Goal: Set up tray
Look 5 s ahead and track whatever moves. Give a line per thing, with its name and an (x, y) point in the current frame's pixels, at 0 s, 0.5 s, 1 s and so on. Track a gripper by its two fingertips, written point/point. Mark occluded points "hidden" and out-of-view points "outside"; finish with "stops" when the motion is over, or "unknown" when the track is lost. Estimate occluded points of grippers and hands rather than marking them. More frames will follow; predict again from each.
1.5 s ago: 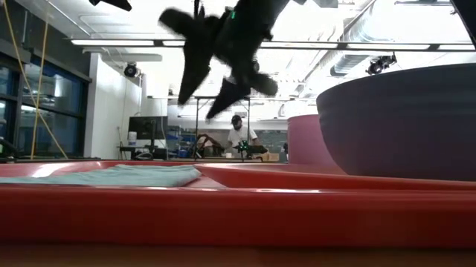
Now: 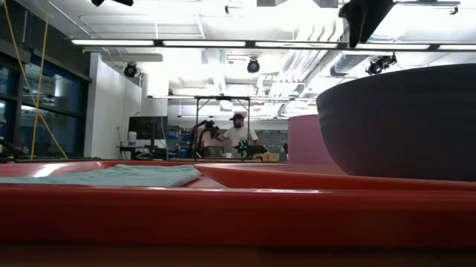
robot's left gripper: (133, 7)/(133, 5) (127, 7)/(126, 5) (125, 11)/(125, 10) (120, 11)/(120, 10) (116, 12)/(117, 11) (117, 8)/(117, 6) stops
robot's right gripper: (366, 44)/(356, 47) (372, 99)/(379, 100) (330, 106)/(347, 111) (336, 126)/(354, 131) (351, 139)/(370, 143) (357, 141)/(384, 146) (364, 149)/(391, 152) (361, 165)/(387, 167) (369, 175)/(396, 179) (372, 177)/(396, 179) (383, 178)/(392, 179)

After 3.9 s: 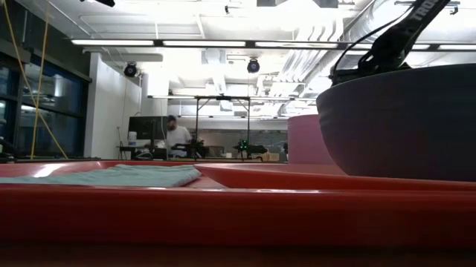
gray-handled knife: hidden hidden hidden hidden hidden (358, 54) (319, 13) hidden hidden hidden (163, 34)
robot's right gripper: (368, 175)/(395, 179) (370, 176)/(396, 179) (381, 178)/(394, 179) (382, 177)/(386, 177) (364, 141)/(368, 141) (367, 62)/(370, 63) (324, 5)/(326, 8) outside outside outside (160, 33)/(165, 37)

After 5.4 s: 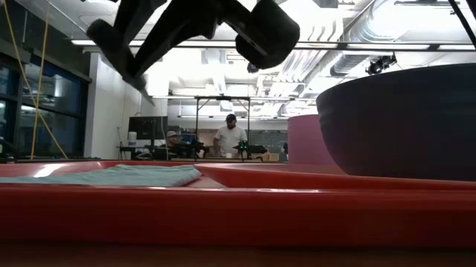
gray-handled knife: (119, 58) (122, 103) (125, 128) (131, 150) (122, 170) (113, 178) stops
robot's left gripper: (119, 4)/(119, 2) (119, 4)/(119, 3) (119, 4)/(119, 2) (121, 2)/(121, 1) (121, 2)/(121, 1) (121, 2)/(121, 1) (121, 2)/(121, 0) (121, 2)/(120, 1) (120, 4)/(120, 2) (121, 6)/(120, 5) (122, 14)/(122, 13)
robot's right gripper: (116, 59)/(123, 65) (120, 115)/(128, 119) (128, 132)/(135, 137) (136, 162)/(144, 165) (126, 158)/(147, 168) (98, 138)/(140, 162) (116, 25)/(143, 48) outside outside (336, 2)/(344, 2) outside

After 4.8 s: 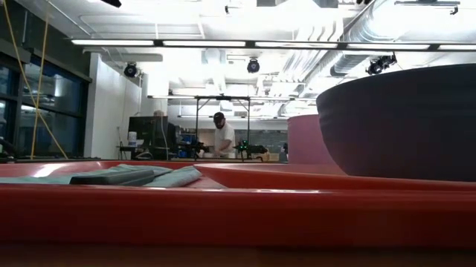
gray-handled fork: hidden hidden hidden hidden hidden hidden hidden hidden hidden (115, 151) (112, 86)
robot's left gripper: (122, 9)/(122, 9) (105, 37)/(106, 37) (92, 73)/(93, 73) (87, 108)/(99, 107) (86, 136)/(101, 138) (81, 156)/(101, 159) (68, 173)/(90, 175) (74, 174)/(86, 176) (75, 174)/(77, 174) (98, 153)/(100, 153) (109, 94)/(111, 92)
robot's right gripper: (360, 2)/(366, 1) outside outside outside outside stops

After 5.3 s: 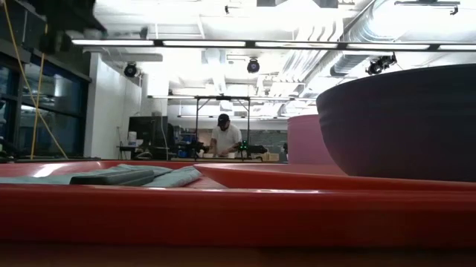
gray-handled fork: (103, 34) hidden hidden hidden hidden hidden (117, 9) (82, 46) (76, 106) (124, 116) (140, 79)
robot's left gripper: (105, 39)/(106, 36) outside outside outside outside outside outside (33, 39)/(36, 36) (19, 99)/(23, 97) (111, 116)/(115, 115) (92, 122)/(97, 122)

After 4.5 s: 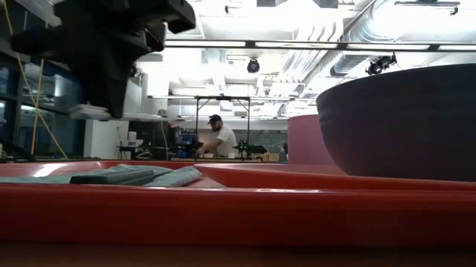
gray-handled knife: (113, 178) (113, 178) (113, 178) (113, 178) (113, 178) (113, 178) (114, 178) (146, 179) (154, 179) (154, 179) (149, 179)
gray-handled fork: (124, 116) (140, 79) (156, 42) (246, 13) (195, 52) (122, 106) (99, 155) (118, 175) (127, 139) (128, 139) (133, 169)
robot's left gripper: (111, 116)/(115, 115) (92, 122)/(97, 122) (89, 80)/(94, 78) outside (158, 60)/(163, 60) (100, 103)/(105, 104) (71, 158)/(76, 160) (95, 183)/(102, 185) (106, 137)/(111, 139) (111, 139)/(115, 140) (107, 160)/(111, 162)

